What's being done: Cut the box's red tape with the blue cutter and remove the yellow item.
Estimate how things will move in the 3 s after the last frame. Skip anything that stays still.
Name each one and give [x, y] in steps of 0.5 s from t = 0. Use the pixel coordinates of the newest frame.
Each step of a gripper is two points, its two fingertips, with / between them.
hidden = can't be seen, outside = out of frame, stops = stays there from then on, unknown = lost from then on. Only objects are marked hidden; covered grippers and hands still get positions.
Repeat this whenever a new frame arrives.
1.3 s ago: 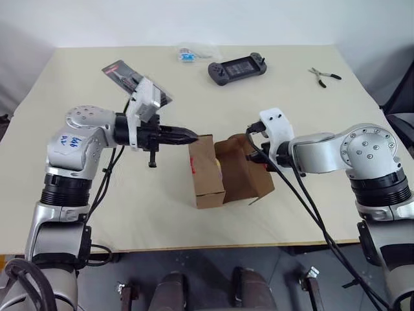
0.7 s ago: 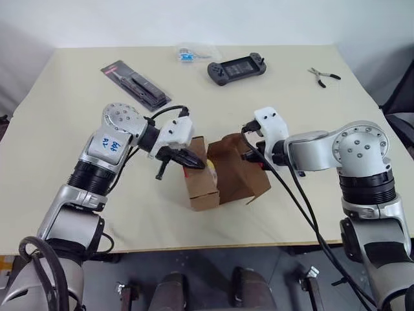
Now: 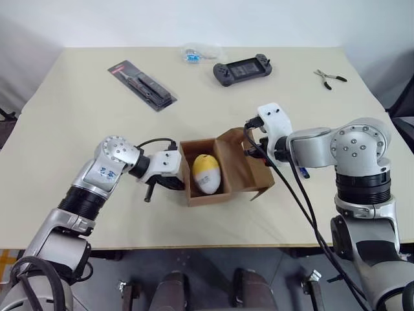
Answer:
brown cardboard box: [223, 168] [222, 168] [233, 165] [236, 164] [240, 167] [242, 172] [241, 174]
yellow and white egg-shaped item: [206, 174] [201, 172] [206, 174] [207, 174] [208, 173] [201, 152] [185, 100]
left gripper: [190, 189]/[191, 185] [193, 183]/[193, 179] [169, 190]/[168, 167] [191, 176]/[191, 147] [214, 187]/[219, 164] [206, 159]/[209, 146] [193, 100]/[188, 92]
right gripper: [244, 152]/[246, 150] [241, 155]/[243, 151] [245, 150]/[264, 132] [273, 157]/[292, 130] [294, 191]/[306, 157] [309, 197]/[322, 162] [324, 190]/[336, 155]

